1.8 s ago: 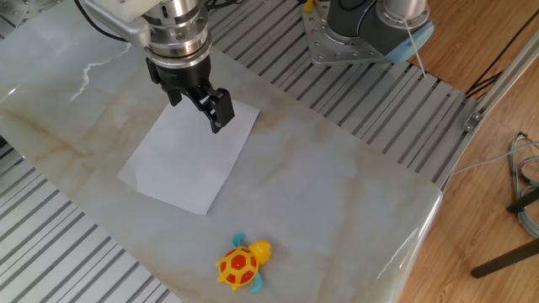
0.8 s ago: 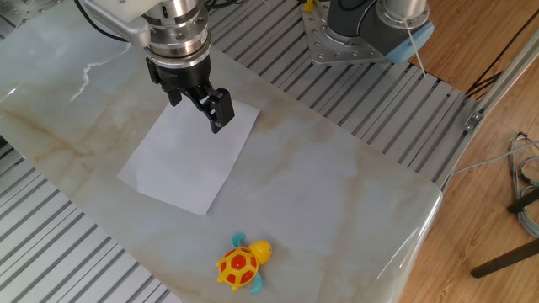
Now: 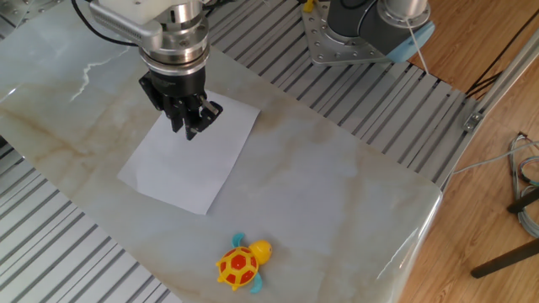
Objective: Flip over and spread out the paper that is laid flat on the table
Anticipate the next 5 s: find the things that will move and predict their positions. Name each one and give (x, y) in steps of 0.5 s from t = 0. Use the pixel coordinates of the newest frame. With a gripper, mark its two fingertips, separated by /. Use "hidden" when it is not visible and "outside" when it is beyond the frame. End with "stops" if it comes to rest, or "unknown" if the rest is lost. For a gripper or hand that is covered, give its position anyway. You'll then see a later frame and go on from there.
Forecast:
gripper: (189, 132)/(179, 127) (185, 134)/(175, 128) (187, 133)/(176, 128) (189, 131)/(178, 126) (184, 129)/(174, 126) (187, 138)/(167, 132) (186, 135)/(159, 128) (175, 136)/(131, 129) (148, 137)/(148, 137) (169, 138)/(123, 128) (174, 138)/(128, 131)

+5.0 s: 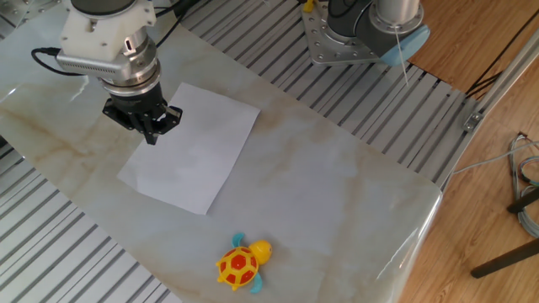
gripper: (174, 138)/(128, 131) (173, 139)/(126, 132) (174, 140)/(128, 134) (174, 139)/(128, 132) (172, 138)/(128, 131) (172, 135)/(128, 129) (151, 139)/(150, 139) (166, 141)/(124, 134) (149, 143)/(147, 143) (145, 143)/(145, 143) (169, 148)/(124, 141)

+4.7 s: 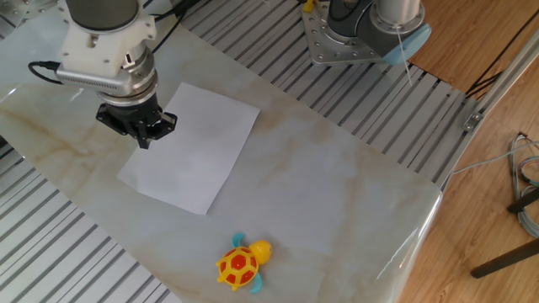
gripper: (156, 144)/(132, 140) (170, 149)/(125, 142) (167, 148)/(119, 146) (164, 150)/(116, 149) (154, 151)/(109, 151) (148, 154)/(104, 153) (149, 145)/(121, 143) (162, 140)/(116, 137) (150, 147)/(104, 146) (148, 151)/(109, 147) (152, 155)/(110, 151)

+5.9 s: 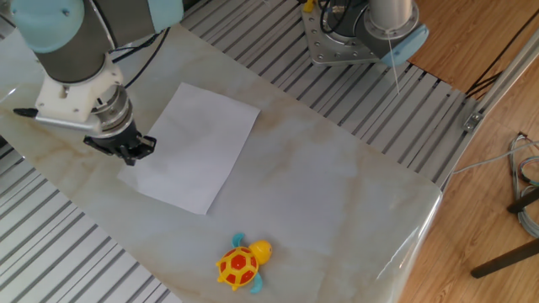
gripper: (149, 162)/(109, 156) (160, 159)/(120, 152) (135, 161)/(134, 160) (152, 143)/(119, 138) (143, 139)/(121, 137) (158, 138)/(112, 134) (154, 143)/(111, 140) (149, 152)/(105, 152) (142, 157)/(101, 157) (136, 164)/(96, 165) (134, 172)/(98, 174)

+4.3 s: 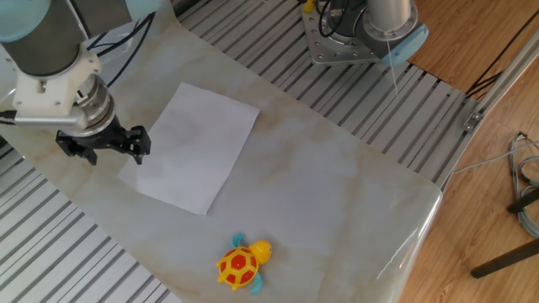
gripper: (138, 159)/(97, 160) (135, 169)/(97, 170) (133, 173)/(102, 174) (132, 174)/(102, 174) (130, 171)/(100, 172) (129, 170)/(99, 172) (129, 171)/(99, 173) (134, 175)/(106, 176) (134, 177)/(108, 179) (133, 181)/(113, 181) (133, 183)/(117, 184)

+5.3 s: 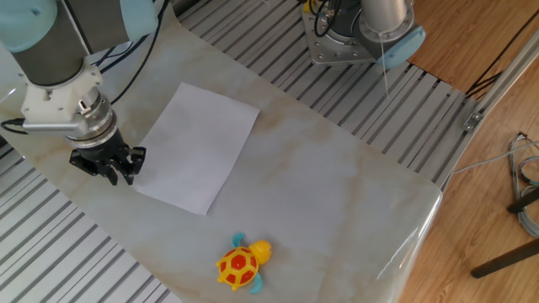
white paper sheet: (190, 148) (190, 148) (190, 147) (189, 144) (182, 140) (176, 135) (177, 123) (179, 111) (184, 100) (187, 88) (182, 74)
gripper: (132, 182)/(116, 182) (130, 178)/(117, 179) (124, 177)/(123, 177) (124, 162)/(124, 162) (121, 150)/(120, 150) (117, 136)/(117, 135) (124, 113)/(123, 112) (125, 106)/(124, 106) (138, 90)/(137, 90) (144, 83)/(143, 82) (138, 57)/(137, 57)

